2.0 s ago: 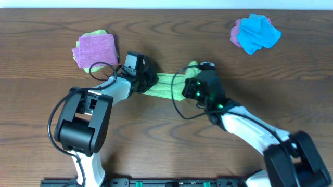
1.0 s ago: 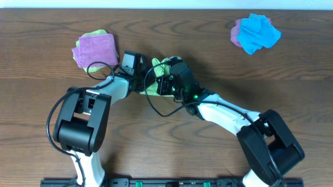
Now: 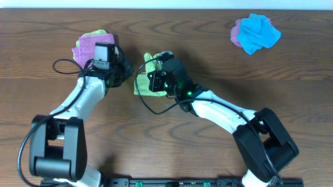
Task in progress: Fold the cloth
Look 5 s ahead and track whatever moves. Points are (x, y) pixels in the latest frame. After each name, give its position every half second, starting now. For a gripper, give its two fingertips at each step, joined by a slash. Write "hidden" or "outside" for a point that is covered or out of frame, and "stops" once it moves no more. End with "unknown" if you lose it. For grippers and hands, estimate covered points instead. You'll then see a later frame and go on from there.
light green cloth: (152, 80) (151, 80) (151, 81) (152, 82) (152, 82) (152, 82) (153, 81) (156, 81) (158, 81) (157, 67) (139, 46)
robot's left gripper: (130, 69)/(131, 69) (122, 68)/(122, 68) (121, 68)/(121, 68) (107, 83)/(125, 69) (118, 93)/(133, 78) (128, 93)/(142, 80) (133, 98)/(147, 84) (136, 94)/(148, 79) (147, 87)/(149, 84) (151, 73)/(151, 73) (133, 42)/(133, 42)
robot's right gripper: (147, 75)/(147, 75) (140, 83)/(146, 82) (135, 85)/(148, 84) (153, 89)/(176, 84) (189, 126)/(213, 119) (210, 143)/(235, 141) (213, 140)/(237, 139) stops

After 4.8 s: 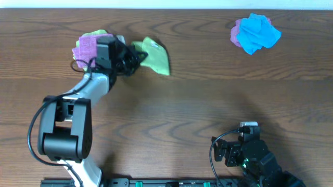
light green cloth: (152, 56) (123, 36) (110, 36) (103, 39) (98, 42) (97, 47) stops
robot's left gripper: (146, 53)/(146, 53) (116, 33)/(116, 33) (103, 33)/(103, 33) (92, 40)/(92, 39) (84, 49)/(86, 45) (73, 60)/(83, 41) (61, 59)/(71, 40) (66, 51)/(81, 35) (71, 68)/(96, 64) (82, 122)/(109, 122) (85, 137)/(112, 141)

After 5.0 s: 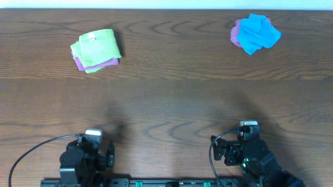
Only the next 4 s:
robot's left gripper: (85, 138)/(112, 141) (82, 136)/(109, 137) stops
robot's right gripper: (212, 137)/(236, 137) (212, 137)/(236, 137) (212, 137)/(236, 137) (231, 119)/(259, 120) (233, 127)/(260, 126) stops

